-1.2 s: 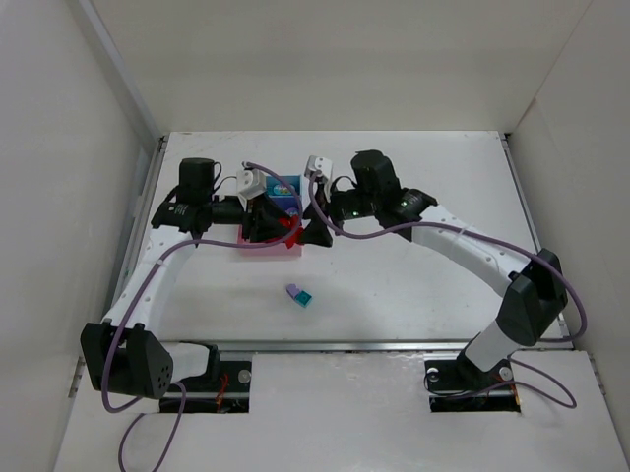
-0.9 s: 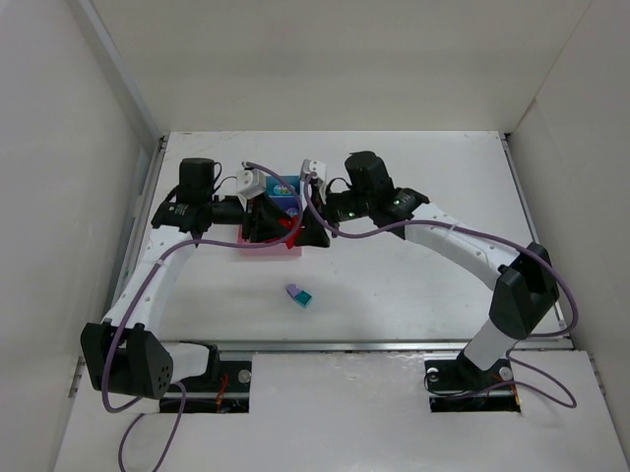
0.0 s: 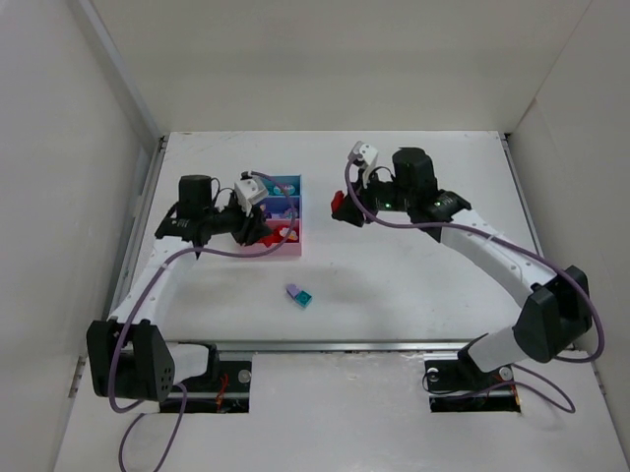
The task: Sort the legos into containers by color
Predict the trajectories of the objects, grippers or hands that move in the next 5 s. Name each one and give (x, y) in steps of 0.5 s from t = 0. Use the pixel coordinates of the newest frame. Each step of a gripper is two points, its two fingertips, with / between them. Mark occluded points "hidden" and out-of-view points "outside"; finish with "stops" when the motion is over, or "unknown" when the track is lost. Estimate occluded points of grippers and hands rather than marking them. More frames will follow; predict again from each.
red lego piece: (338, 202) (314, 213) (290, 209) hidden hidden hidden (286, 233) stops
red lego piece: (267, 237) (251, 230) stops
robot's left gripper: (266, 221)/(272, 229) (247, 209)/(255, 215) (238, 219)/(253, 228) (208, 212)/(240, 217) (198, 218)/(231, 218) (196, 224)/(228, 222) (195, 229)/(227, 227) (194, 228)/(227, 226) (194, 228)/(227, 226) (190, 232)/(223, 229) (189, 234)/(221, 230)
robot's right gripper: (332, 213)/(338, 205) (311, 226)/(316, 218) (288, 218)/(294, 210) (278, 220)/(286, 212) (268, 237)/(281, 219) (282, 260)/(296, 240) (287, 292)/(298, 277) (290, 290)/(294, 284) (290, 245)/(295, 240) (282, 187)/(288, 183) (274, 209)/(296, 191)

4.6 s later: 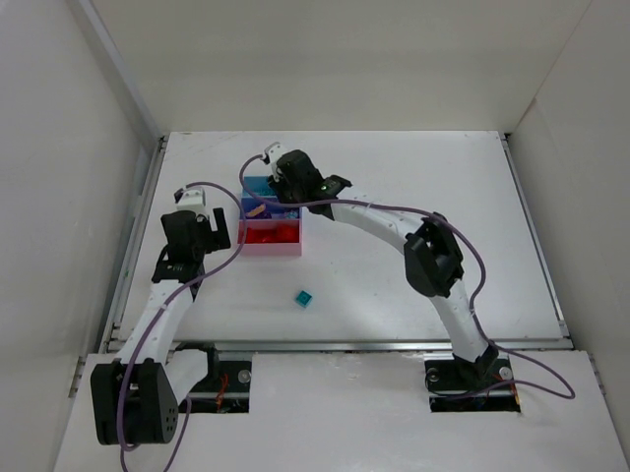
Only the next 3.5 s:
teal lego brick: (303, 298) (303, 298) hidden hidden hidden hidden hidden (277, 184)
robot's right gripper: (282, 198)/(288, 194) (280, 210)/(302, 190) (293, 316)/(309, 288) (300, 303)/(306, 294) (278, 232)/(287, 224) (275, 185)/(284, 179) (262, 187)/(288, 173) (318, 153)/(351, 148)

